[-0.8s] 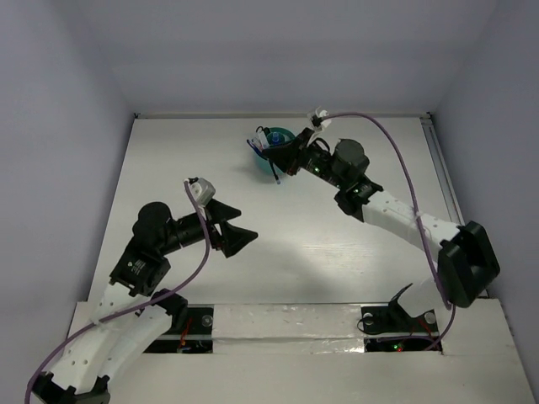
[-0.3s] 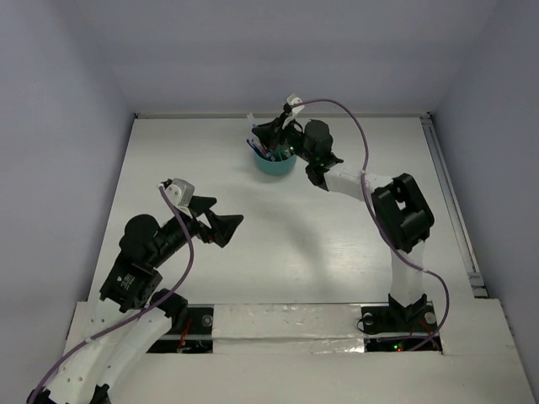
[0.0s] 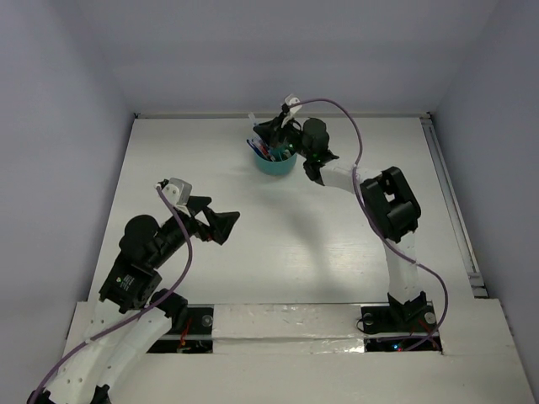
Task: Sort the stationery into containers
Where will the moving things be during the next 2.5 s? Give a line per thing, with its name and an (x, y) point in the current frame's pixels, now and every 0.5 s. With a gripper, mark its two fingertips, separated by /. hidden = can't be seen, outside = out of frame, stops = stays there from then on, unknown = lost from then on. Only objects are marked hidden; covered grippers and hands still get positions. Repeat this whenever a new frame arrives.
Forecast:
blue pen with clear cap: (261, 134) (262, 136) (266, 146) (261, 152) stops
robot's left gripper: (212, 198)/(239, 212) (209, 197)/(237, 210) (208, 197)/(236, 209) (208, 196)/(235, 209) (206, 187)/(233, 198) (175, 188)/(205, 201)
robot's right gripper: (254, 127)/(255, 126) (255, 128)/(256, 127) (260, 137)/(261, 136) (259, 143)/(274, 130) (293, 155)/(308, 138) (365, 185)/(383, 174)

